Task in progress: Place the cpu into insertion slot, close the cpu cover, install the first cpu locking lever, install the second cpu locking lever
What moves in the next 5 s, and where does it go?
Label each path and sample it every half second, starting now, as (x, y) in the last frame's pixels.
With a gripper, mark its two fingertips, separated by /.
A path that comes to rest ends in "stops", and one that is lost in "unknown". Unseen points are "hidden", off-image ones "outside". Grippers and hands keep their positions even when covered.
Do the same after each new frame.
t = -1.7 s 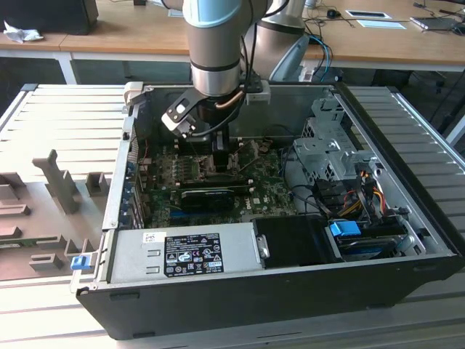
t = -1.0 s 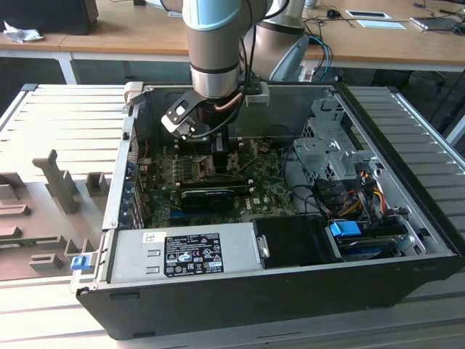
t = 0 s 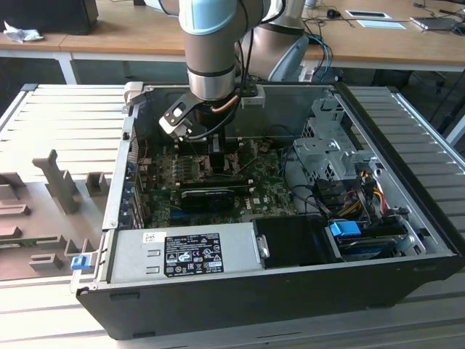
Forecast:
gripper: (219, 178)/(218, 163) (220, 179)/(219, 164) (220, 181)/(219, 164) (220, 180)/(219, 162) (220, 179)/(219, 162) (220, 173)/(220, 168) (220, 170)/(220, 170) (220, 168)/(220, 167) stops

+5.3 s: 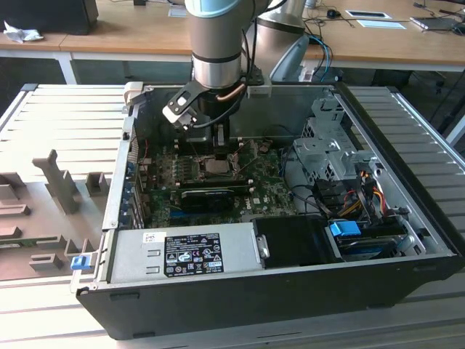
gripper: (222, 164)/(222, 164) (222, 161)/(222, 161) (222, 158)/(222, 157) (223, 155)/(223, 155) (223, 152)/(223, 151) (224, 150)/(224, 150) (225, 146)/(225, 146) (226, 143)/(226, 142) (226, 140)/(226, 140) (228, 138)/(228, 138) (236, 137)/(236, 137)

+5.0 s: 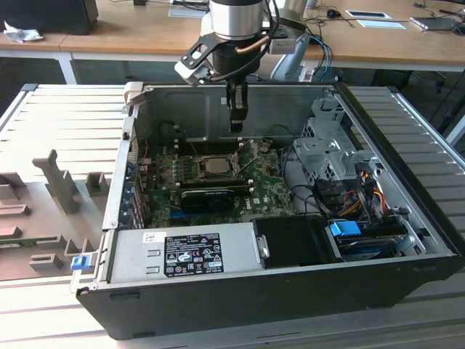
gripper: (236, 137)/(236, 137) (242, 137)/(242, 137) (245, 137)/(245, 137) (246, 139)/(246, 138) (249, 139)/(249, 139) (251, 139)/(251, 139) (256, 143)/(256, 143) (259, 147)/(259, 147) (259, 148)/(259, 148) (259, 151)/(259, 150) (265, 151)/(265, 151)

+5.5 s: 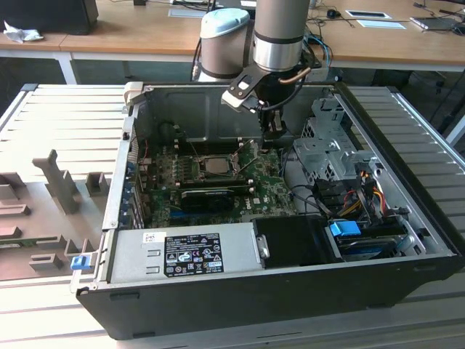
metal CPU socket cover: (246, 156) (244, 155) (243, 155) (242, 154) (242, 154) (241, 154) (239, 154) (237, 153) (235, 153) (232, 154) (228, 157)
gripper: (267, 152)/(267, 152) (265, 154)/(265, 153) (261, 154)/(261, 154) (259, 155)/(258, 154) (258, 155)/(258, 154) (255, 155)/(255, 155) (252, 155)/(252, 155) (248, 155)/(248, 155) (246, 155)/(246, 155) stops

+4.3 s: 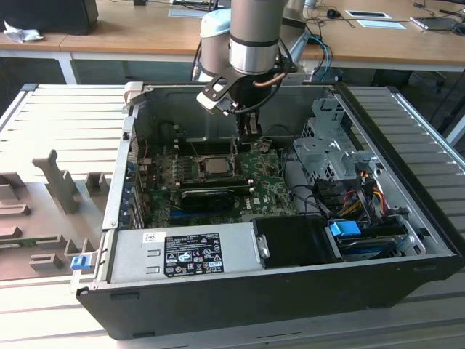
metal CPU socket cover: (234, 153) (230, 156) (225, 160) (221, 163) stops
gripper: (245, 155)/(245, 155) (244, 155)/(244, 155) (243, 155)/(243, 155) (242, 155)/(242, 155) (242, 156)/(242, 155) (241, 156)/(241, 155) (240, 156)/(240, 155) (238, 156)/(238, 156) (232, 157)/(232, 157) (225, 158)/(225, 157) (220, 158)/(220, 158)

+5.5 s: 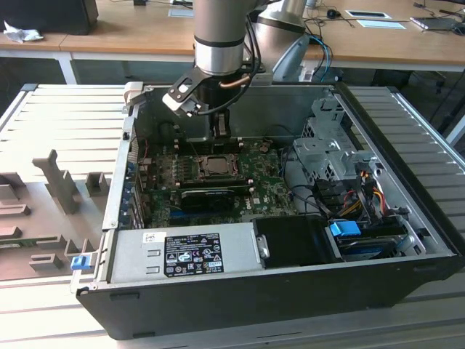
gripper: (219, 158)/(219, 157) (219, 157)/(219, 157) (219, 156)/(219, 156) (219, 155)/(219, 155) (219, 154)/(219, 154) (219, 152)/(219, 152) (219, 144)/(219, 144) stops

